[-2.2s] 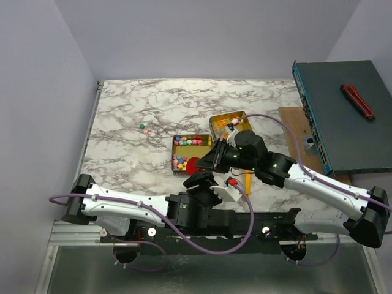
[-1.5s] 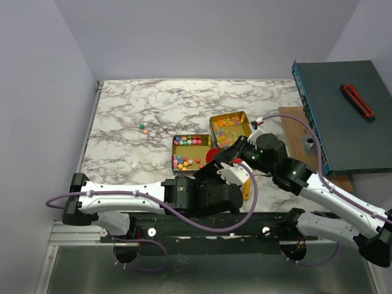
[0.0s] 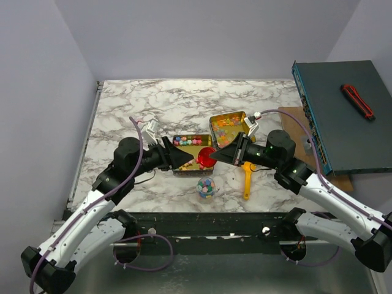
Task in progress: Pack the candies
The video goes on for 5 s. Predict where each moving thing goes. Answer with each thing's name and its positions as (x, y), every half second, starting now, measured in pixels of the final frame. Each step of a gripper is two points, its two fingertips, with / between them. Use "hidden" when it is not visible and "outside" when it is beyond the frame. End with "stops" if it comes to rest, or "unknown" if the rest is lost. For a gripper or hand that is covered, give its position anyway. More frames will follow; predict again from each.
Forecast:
red round jar lid: (207, 157) (201, 158) (195, 160) (195, 160) (195, 161) (195, 161) (195, 161) (196, 162) (201, 168) (205, 174) (205, 177)
robot's left gripper: (186, 157)/(193, 156) (187, 163)/(189, 160) (189, 163)/(188, 162) (188, 163)/(188, 162) (188, 163)/(188, 163) (188, 163)/(188, 163) (188, 163)/(188, 163) (189, 164)/(189, 164) (188, 168)/(189, 166) (184, 172)/(188, 170) (188, 181)/(194, 179)
robot's right gripper: (211, 155)/(211, 156) (203, 157)/(203, 157) (199, 159)/(200, 159) (199, 159)/(199, 159) (200, 161)/(199, 161) (204, 164)/(205, 164) (203, 162)/(204, 162) (204, 162)/(204, 162) (209, 168)/(209, 168) (212, 176)/(212, 176) (212, 180)/(212, 180)

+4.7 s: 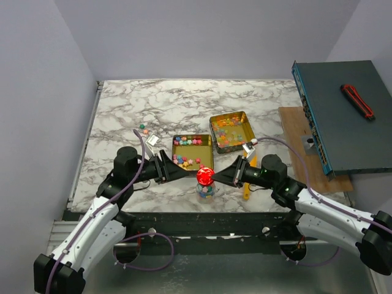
red round jar lid: (205, 176) (205, 178) (205, 181) (206, 183) (206, 184) stops
robot's left gripper: (184, 174)/(189, 172) (189, 181)/(195, 180) (190, 182)/(197, 180) (194, 183)/(199, 182) (197, 183)/(201, 182) (199, 185)/(202, 184) stops
robot's right gripper: (212, 178)/(212, 178) (212, 180)/(212, 180) (211, 183)/(211, 183) (212, 184)/(212, 184) (212, 185)/(212, 185) (213, 186)/(213, 186) (214, 185)/(216, 186) (215, 181)/(218, 183) (216, 182)/(220, 183) stops

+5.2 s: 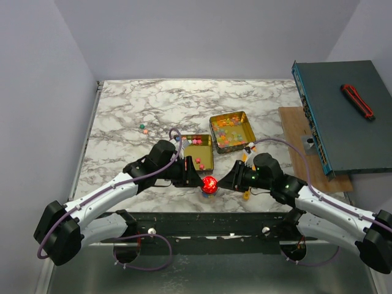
robot's left gripper: (198, 185)/(204, 184) (199, 185)/(205, 184) (201, 184)/(206, 183) (204, 182)/(207, 182) (204, 182)/(208, 181) (194, 184)/(204, 184) (189, 186)/(202, 189) (193, 194)/(209, 202) (191, 195)/(207, 205) (199, 187)/(215, 201) (202, 187)/(217, 202)
robot's right gripper: (218, 184)/(221, 185) (217, 183)/(220, 184) (217, 184)/(220, 185) (217, 183)/(220, 185) (217, 183)/(220, 184) (218, 180)/(224, 182) (219, 167)/(227, 167) (223, 167)/(232, 166) (225, 169)/(236, 168) (227, 175)/(238, 173) (228, 176)/(239, 175)

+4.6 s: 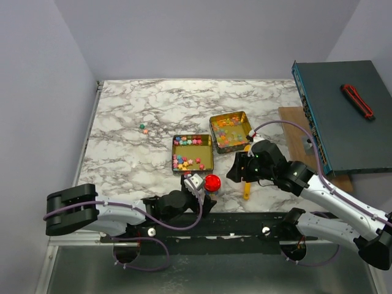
robot's left gripper: (201, 186)/(216, 200) (204, 186)/(218, 201) (211, 181)/(225, 197) (212, 184)/(223, 196) (213, 184)/(224, 196) (213, 184)/(224, 196) (212, 183)/(223, 195) (213, 183)/(224, 194) (212, 184)/(224, 195) stops
robot's right gripper: (228, 175)/(238, 174) (228, 176)/(239, 175) (228, 178)/(238, 177) (222, 177)/(229, 177) (218, 177)/(223, 176) (219, 178)/(220, 178) (223, 186)/(223, 186) (222, 197)/(224, 197) (221, 176)/(225, 176) (215, 173)/(220, 172) (212, 174)/(216, 174)

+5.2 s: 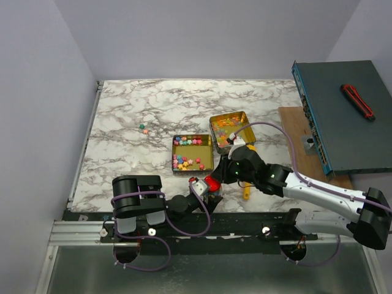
robot's right gripper: (212, 175)/(214, 175) (215, 179)/(216, 179) (220, 203)/(221, 203) (219, 189)/(223, 188) (214, 174)/(221, 172) (210, 168)/(216, 167) (208, 173)/(212, 172) (211, 174)/(213, 174) (216, 190)/(217, 190) (214, 191)/(218, 189) (212, 173)/(218, 172)

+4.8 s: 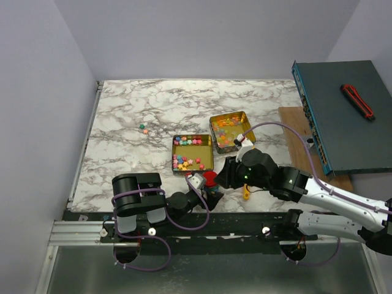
robot's left gripper: (210, 184)/(222, 194) (211, 184)/(222, 194) (211, 184)/(222, 194) (211, 184)/(222, 194) (212, 186)/(223, 196) (212, 184)/(223, 192) (212, 183)/(223, 192) (210, 180)/(222, 190) (206, 179)/(221, 192) (202, 181)/(218, 194) (197, 182)/(213, 197)
robot's right gripper: (214, 179)/(219, 177) (211, 171)/(217, 170) (208, 172)/(213, 171) (209, 172)/(211, 172) (217, 178)/(218, 178) (220, 197)/(221, 197) (221, 188)/(224, 187) (223, 185)/(227, 184) (227, 184)/(232, 183) (228, 184)/(233, 183) (227, 182)/(235, 181)

